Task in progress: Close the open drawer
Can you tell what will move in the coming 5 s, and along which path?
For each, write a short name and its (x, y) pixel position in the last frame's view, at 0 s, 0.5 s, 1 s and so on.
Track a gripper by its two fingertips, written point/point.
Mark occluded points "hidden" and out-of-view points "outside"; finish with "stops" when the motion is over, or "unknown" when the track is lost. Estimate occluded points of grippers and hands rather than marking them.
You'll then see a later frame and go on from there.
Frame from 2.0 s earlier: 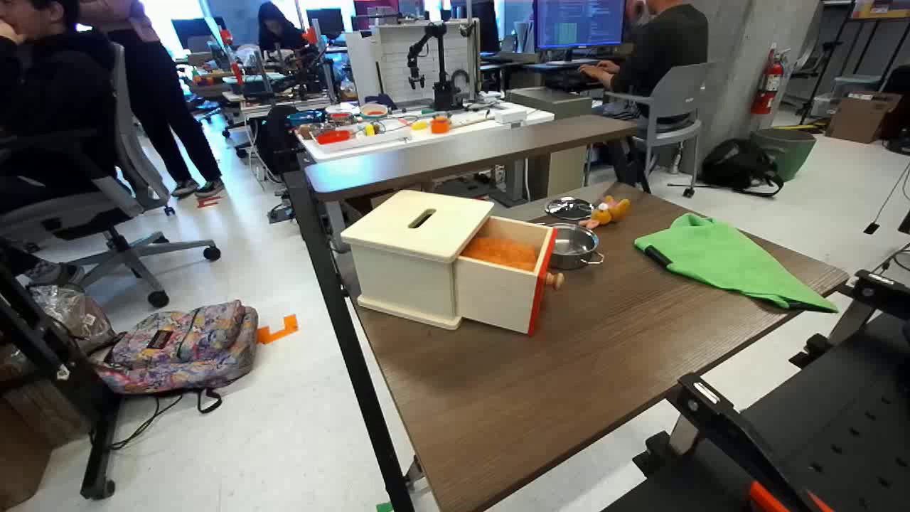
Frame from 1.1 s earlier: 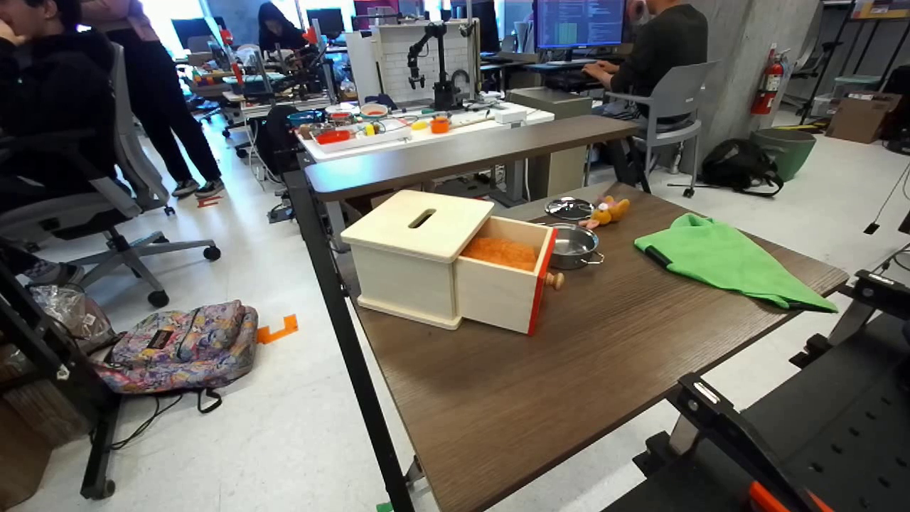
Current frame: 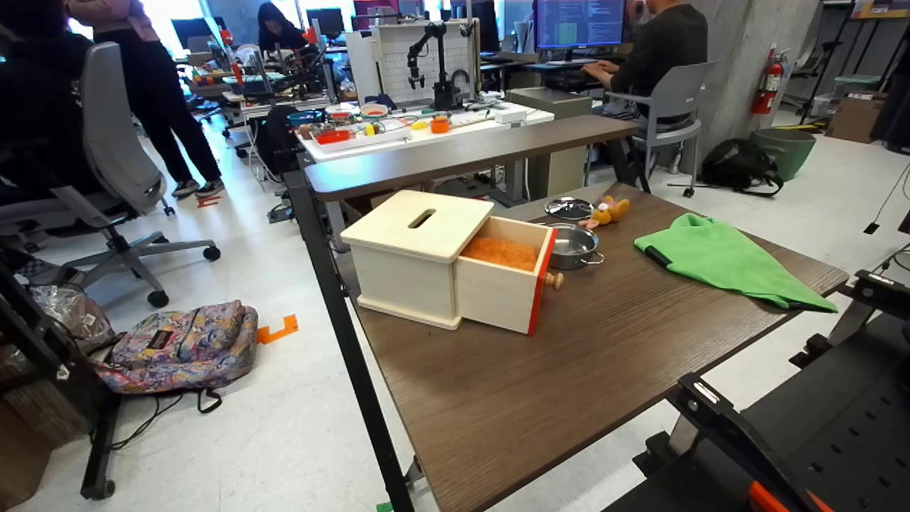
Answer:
gripper: (892, 141)/outside (805, 210)/(803, 250) (722, 240)/(706, 282) (709, 248)/(692, 290) (693, 256)/(680, 300) (646, 259)/(635, 302) (614, 275)/(604, 317) (578, 265)/(566, 305) (560, 285)/(552, 313) (554, 301)/(553, 306) (554, 301)/(553, 306)

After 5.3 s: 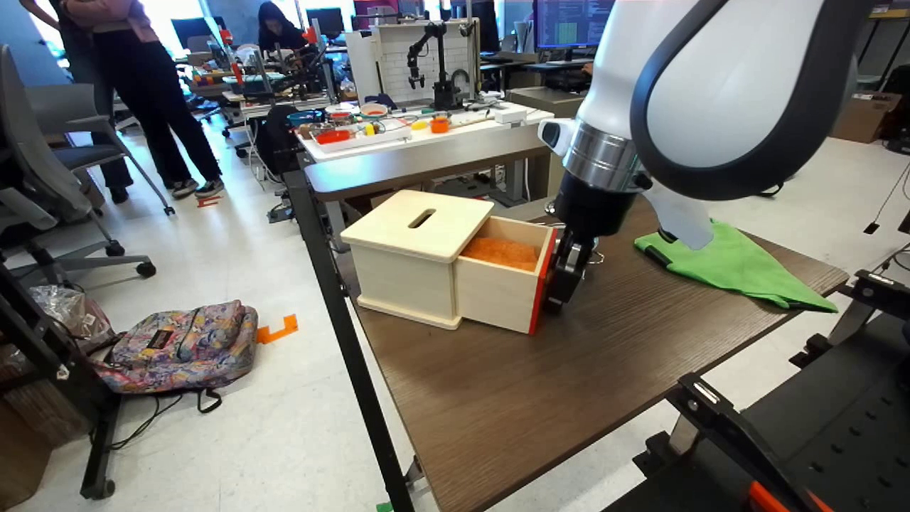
wooden drawer with red front: (496, 270) (492, 270) (494, 269) (495, 267) (495, 267) (492, 267) (481, 264) (456, 258) (455, 258) stops
gripper: (555, 290)/(549, 310) (552, 276)/(544, 306) (548, 293)/(546, 303) (548, 296)/(547, 300) (548, 296)/(547, 301) (546, 296)/(545, 300) (541, 294)/(540, 298) (517, 282)/(515, 286) (511, 278)/(510, 282) (519, 295)/(518, 299) (511, 297)/(510, 301)

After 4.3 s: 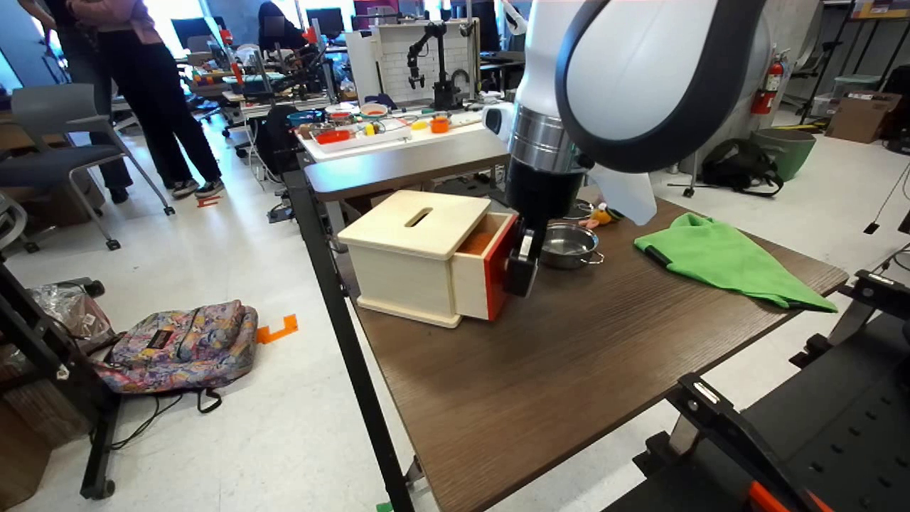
wooden drawer with red front: (454, 259) (450, 260) (447, 261) (442, 261) (434, 260) (424, 258) stops
gripper: (516, 286)/(515, 291) (516, 300)/(515, 304) (510, 296)/(509, 300) (507, 290)/(506, 294) (501, 290)/(500, 294) (489, 291)/(488, 295) (484, 288)/(483, 292) (486, 295)/(485, 300) (494, 290)/(493, 295) (508, 246)/(502, 277) (528, 254)/(526, 308)

